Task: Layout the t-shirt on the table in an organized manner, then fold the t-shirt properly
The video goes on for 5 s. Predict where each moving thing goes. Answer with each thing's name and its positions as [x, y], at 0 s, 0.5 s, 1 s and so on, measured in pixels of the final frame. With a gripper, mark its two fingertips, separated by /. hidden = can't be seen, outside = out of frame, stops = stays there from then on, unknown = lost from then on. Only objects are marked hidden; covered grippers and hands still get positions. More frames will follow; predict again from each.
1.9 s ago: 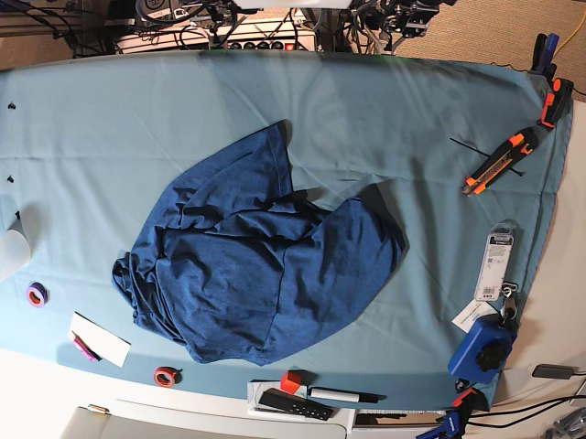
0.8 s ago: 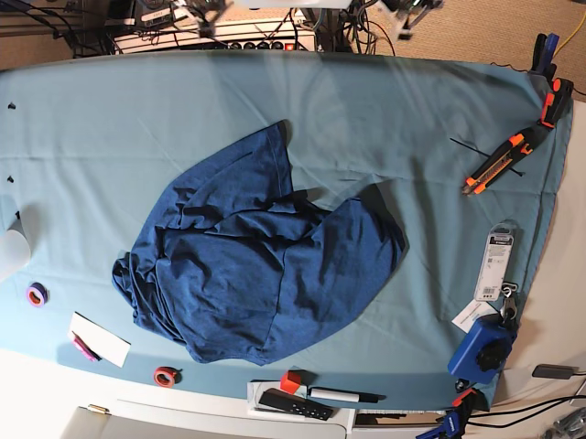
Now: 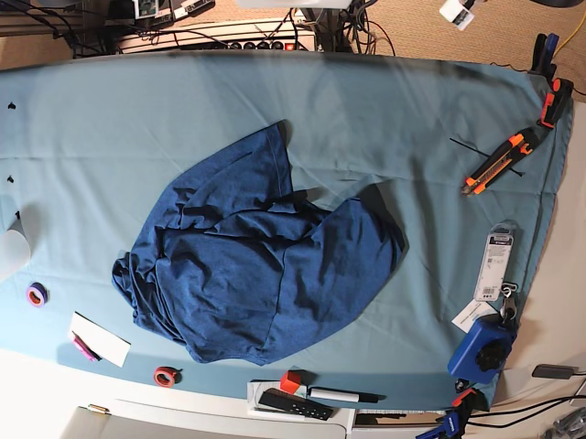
robot's left gripper: outside [439, 90]/[433, 84] [446, 176]/[438, 170] [433, 212]/[420, 201] [367, 208]/[354, 193] [367, 207]/[355, 192] [368, 205]/[355, 191] [369, 206]/[356, 192] [369, 206]/[356, 192] [379, 212]/[366, 199] [379, 215]/[366, 201]
robot's right gripper: [145, 19]/[145, 19] [118, 86]/[117, 86] [189, 156]/[188, 156] [120, 191]/[119, 191] [205, 151]/[185, 151] [141, 195]/[127, 186] [124, 257]/[113, 247] [148, 339]/[136, 330] [152, 308]/[141, 301] [124, 290]/[122, 289] [113, 228]/[111, 227]

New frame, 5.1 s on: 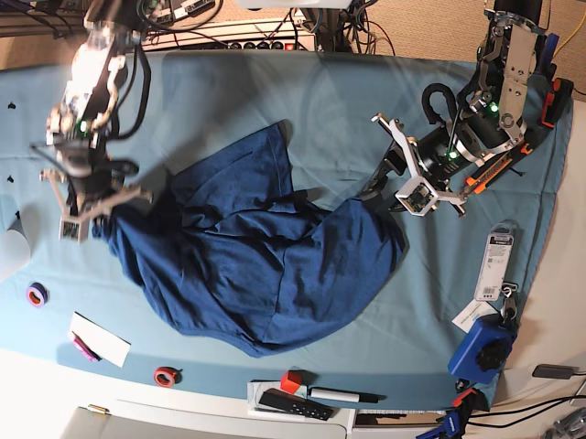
blue t-shirt: [254, 252] [247, 241] [247, 229] [245, 221] [246, 222] [245, 220] [244, 219] [245, 213] [260, 213] [276, 228] [281, 249]
robot's left gripper: [379, 215]/[366, 201] [379, 215]/[366, 201] [380, 214]/[367, 200] [381, 214]/[367, 200] [381, 213]/[368, 200] [383, 222]/[369, 209] [391, 212]/[378, 200] [389, 232]/[376, 221] [385, 230]/[371, 217] [380, 231]/[367, 219] [357, 213]/[342, 193]
robot's right gripper: [114, 212]/[111, 211] [124, 135]/[121, 135] [170, 121]/[157, 123] [139, 225]/[118, 223] [176, 263]/[159, 256] [175, 255]/[173, 254] [166, 272]/[164, 272] [202, 208]/[200, 208] [289, 186]/[287, 187] [360, 298]/[357, 300] [253, 392]/[249, 393]

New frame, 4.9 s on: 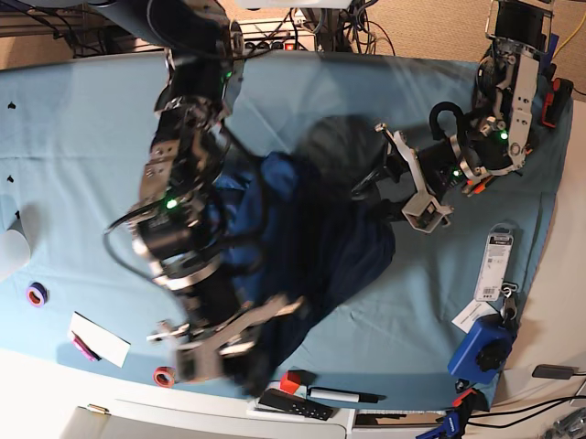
blue t-shirt: [281, 249] [280, 250] [281, 252] [281, 252] [281, 253] [280, 253] [287, 261] [306, 281] [311, 299] [307, 308] [306, 308]
robot's left gripper: [364, 219]/[347, 198] [315, 199]/[314, 197] [226, 210]/[225, 209] [212, 222]/[211, 221] [233, 223]/[232, 222] [227, 230]/[226, 228] [224, 213]/[223, 212] [323, 275]/[322, 274] [436, 352]/[435, 352] [408, 333]/[408, 332] [335, 223]/[329, 212]
robot's right gripper: [266, 382]/[262, 382] [261, 401]/[258, 401] [263, 409]/[259, 409] [257, 413]/[254, 414] [247, 412]/[244, 413] [247, 412]/[243, 413] [245, 423]/[241, 423] outside outside outside outside

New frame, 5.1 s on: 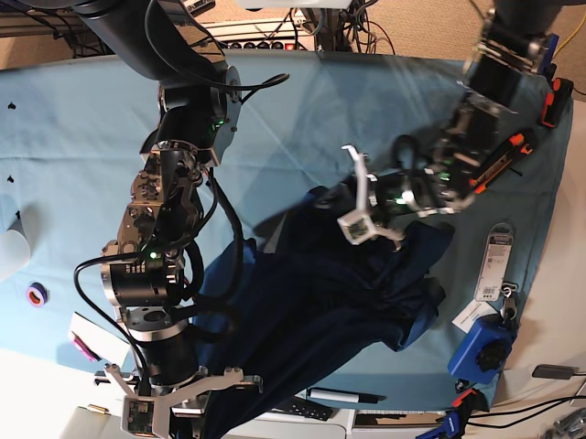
blue t-shirt: [306, 308] [306, 308] [306, 308] [305, 308] [303, 307] [300, 305] [296, 297] [292, 290] [288, 284] [282, 285] [264, 291]
robot's left gripper: [327, 230]/[316, 211] [308, 266]/[282, 240] [272, 243]/[250, 218] [251, 253]/[228, 229] [269, 281]/[244, 261] [216, 260]/[215, 258] [217, 187]/[216, 185] [257, 166]/[257, 164] [284, 173]/[283, 171] [285, 174]/[284, 172] [291, 185]/[289, 150]
robot's right gripper: outside outside outside outside outside [206, 430]/[202, 430] [185, 427]/[181, 427] [179, 416]/[176, 416] [149, 428]/[146, 427] [128, 425]/[125, 424] [86, 409]/[83, 409]

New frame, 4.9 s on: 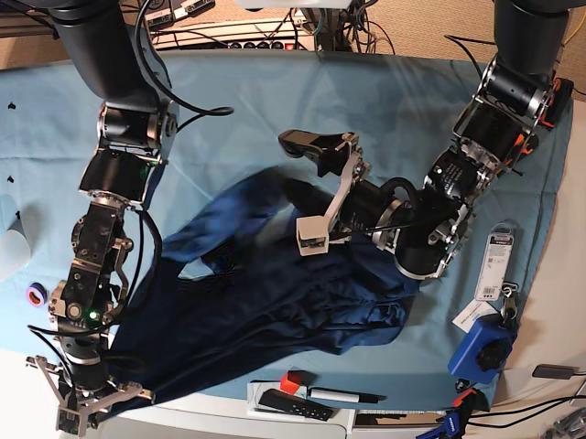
blue t-shirt: [266, 293] [257, 284] [225, 275] [231, 273] [237, 271] [238, 271] [244, 277] [242, 275] stops
robot's left gripper: [285, 187]/[283, 146] [327, 245]/[316, 218] [340, 250]/[327, 224] [365, 293]/[345, 272] [359, 311]/[339, 294] [353, 300]/[353, 299] [402, 367]/[401, 366] [403, 270]/[403, 269] [368, 352]/[367, 351] [390, 371]/[389, 371] [434, 363]/[408, 339]
robot's right gripper: [97, 416]/[94, 415] [61, 362]/[58, 361] [8, 336]/[6, 335] [21, 299]/[18, 298] stops

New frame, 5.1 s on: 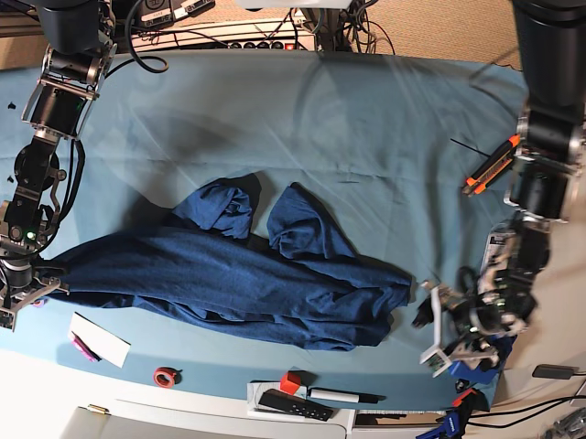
robot's left gripper: [441, 355]/[418, 330] [410, 298]/[396, 278] [407, 312]/[392, 296] [395, 325]/[391, 323] [393, 343]/[391, 342] [391, 365]/[372, 351] [407, 331]/[391, 314] [402, 312]/[386, 295] [384, 300]/[374, 287] [386, 293]/[375, 280] [400, 308]/[384, 290]

